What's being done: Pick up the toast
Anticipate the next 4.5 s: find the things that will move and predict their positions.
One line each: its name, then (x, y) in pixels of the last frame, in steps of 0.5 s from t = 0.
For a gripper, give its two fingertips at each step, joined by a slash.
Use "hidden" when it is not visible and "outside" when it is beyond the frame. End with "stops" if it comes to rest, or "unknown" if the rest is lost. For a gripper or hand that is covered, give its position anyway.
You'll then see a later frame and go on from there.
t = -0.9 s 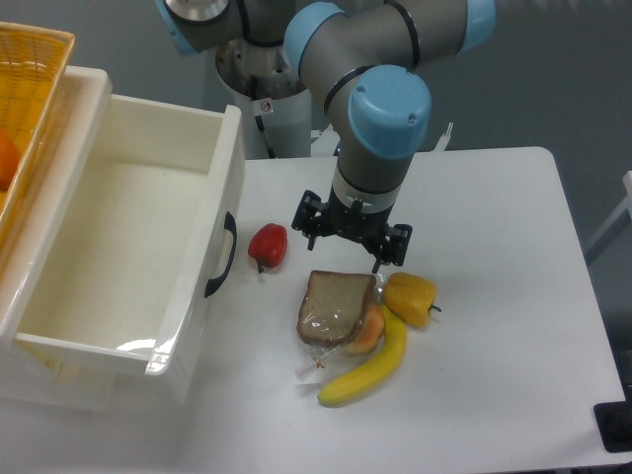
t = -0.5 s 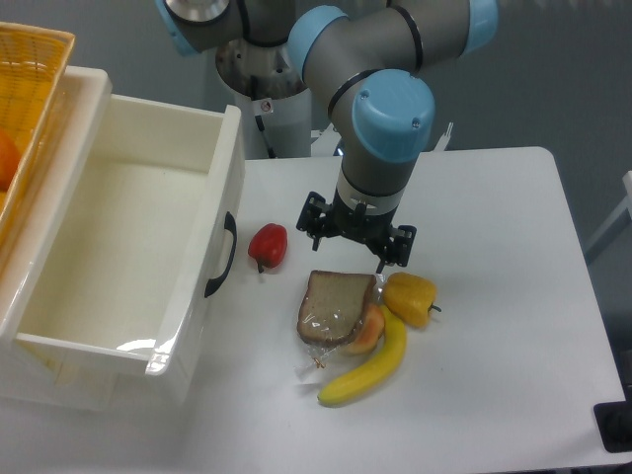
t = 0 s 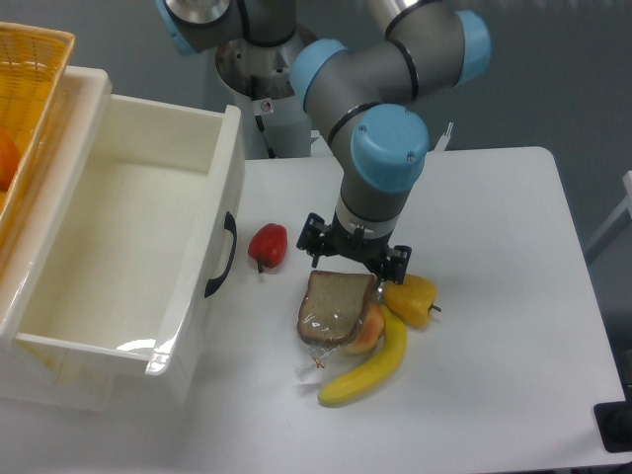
toast slice in clear plastic wrap: (335, 307) (335, 307) (335, 307) (335, 307) (334, 307) (334, 307) (329, 304) (321, 294) (319, 273) (327, 261)
gripper: (374, 283)/(318, 262) (370, 317)/(318, 295) (367, 335)/(318, 311) (372, 341)/(324, 316) (369, 341)/(322, 316) (353, 335)/(335, 326) (344, 328)/(344, 328) (336, 302)/(336, 302) (334, 277)/(334, 277) (346, 263)/(346, 263)

